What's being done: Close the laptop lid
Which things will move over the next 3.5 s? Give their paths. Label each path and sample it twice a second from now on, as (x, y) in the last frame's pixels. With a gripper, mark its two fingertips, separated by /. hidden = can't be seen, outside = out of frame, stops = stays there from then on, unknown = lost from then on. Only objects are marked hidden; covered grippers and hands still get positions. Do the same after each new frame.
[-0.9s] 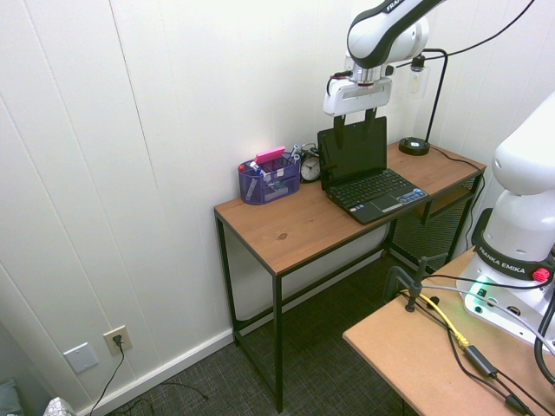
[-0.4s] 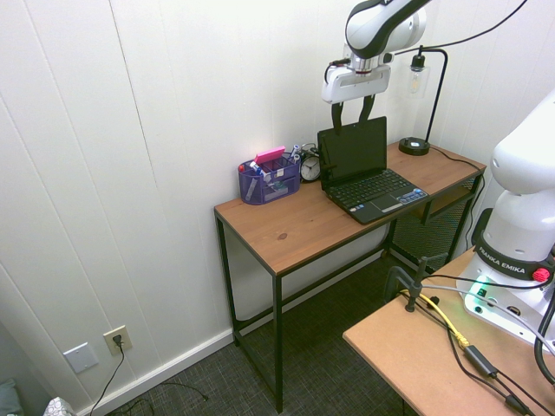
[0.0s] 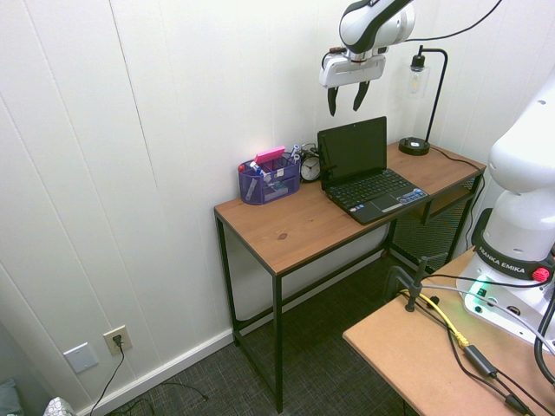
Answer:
black laptop: (368, 172) (368, 172) (368, 172) (368, 172) (368, 172) (370, 174) (373, 179) (376, 190)
robot gripper: (333, 116)/(355, 111) (329, 117)/(350, 113) (332, 127)/(344, 124) (338, 129)/(346, 127) (343, 131)/(349, 130) (351, 134)/(354, 134) (364, 150)/(367, 150) (371, 166)/(374, 166)

